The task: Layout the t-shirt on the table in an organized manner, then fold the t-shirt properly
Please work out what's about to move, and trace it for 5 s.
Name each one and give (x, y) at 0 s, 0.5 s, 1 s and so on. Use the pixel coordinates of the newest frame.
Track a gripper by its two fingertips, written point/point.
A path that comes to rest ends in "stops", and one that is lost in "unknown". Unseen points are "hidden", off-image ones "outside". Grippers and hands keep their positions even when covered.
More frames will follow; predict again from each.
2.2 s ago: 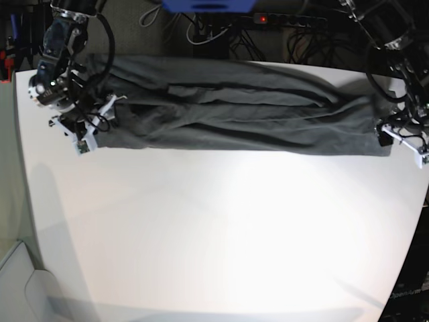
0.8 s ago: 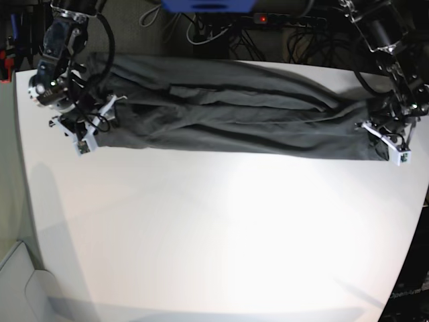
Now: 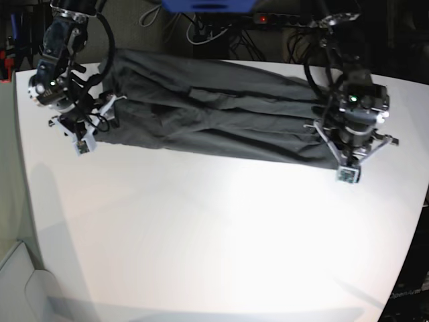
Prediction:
dark grey t-shirt: (223, 111) (216, 111) (214, 110) (213, 110) (212, 110) (212, 110) (212, 110) (219, 111) (234, 112) (249, 114) (263, 116)
robot's left gripper: (345, 152)/(342, 151) (285, 148)/(282, 147) (279, 139)/(275, 137) (268, 142)/(255, 135) (270, 157)/(245, 143) (348, 148)/(324, 139) (356, 148)/(317, 128) (371, 145)/(332, 129) (365, 132)/(327, 116) (364, 127)/(326, 112) (377, 133)/(336, 119)
robot's right gripper: (118, 126)/(99, 132) (118, 125)/(100, 131) (118, 125)/(100, 131) (119, 125)/(100, 131) (117, 126)/(99, 132) (94, 116)/(71, 117) (117, 113)/(94, 114) (126, 116)/(107, 116) (157, 112)/(154, 112) (194, 130)/(192, 131) (241, 142)/(240, 144)

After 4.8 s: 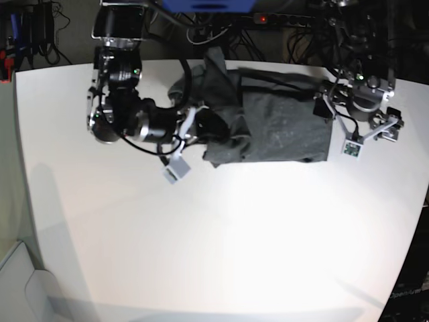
dark grey t-shirt: (259, 115) (269, 118) (276, 118) (280, 117) (284, 116) (284, 115) (283, 115) (283, 115) (283, 115) (273, 119) (247, 127)
robot's left gripper: (374, 134)/(333, 120) (396, 110)/(356, 99) (408, 89)/(368, 81) (407, 89)/(367, 80) (411, 80)/(372, 69) (409, 77)/(371, 62) (395, 90)/(356, 76) (386, 114)/(346, 103) (352, 123)/(313, 117) (339, 116)/(304, 115) (303, 151)/(299, 150)
robot's right gripper: (226, 137)/(224, 138) (258, 156)/(256, 157) (307, 152)/(305, 153) (324, 140)/(314, 148) (306, 122)/(297, 132) (300, 103)/(300, 104) (273, 115)/(272, 115) (264, 127)/(263, 128) (252, 116)/(246, 123) (248, 121)/(242, 128) (107, 156)/(99, 158)

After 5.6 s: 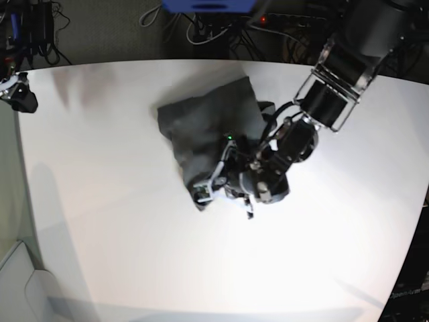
dark grey t-shirt: (217, 136) (208, 135) (208, 139) (210, 142) (210, 142) (210, 142) (213, 146) stops
robot's left gripper: (223, 175)/(222, 169) (194, 172)/(195, 166) (205, 192)/(209, 167) (231, 248)/(221, 215) (378, 173)/(378, 173) (419, 79)/(419, 79) (420, 76)/(420, 76) (427, 82)/(427, 82) (376, 52)/(375, 52) (314, 21)/(314, 21) (286, 2)/(286, 2)
robot's right gripper: (35, 111)/(28, 110) (41, 104)/(34, 103) (44, 103)/(37, 102) (61, 101)/(53, 101) (157, 142)/(154, 145) (244, 115)/(243, 115) (234, 126)/(234, 126) (225, 110)/(225, 111) (182, 47)/(181, 47) (160, 16)/(160, 16) (145, 6)/(144, 6)

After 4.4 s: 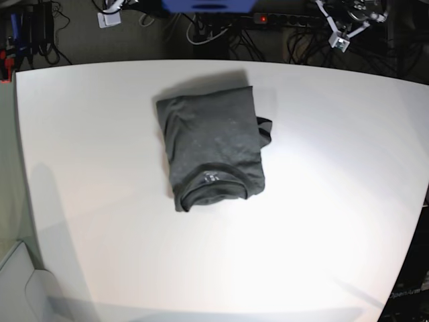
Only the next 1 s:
robot's left gripper: (321, 21)/(321, 21) (289, 6)/(289, 6) (285, 1)/(285, 1)
robot's right gripper: (166, 18)/(166, 18) (151, 5)/(150, 5) (112, 9)/(111, 8)

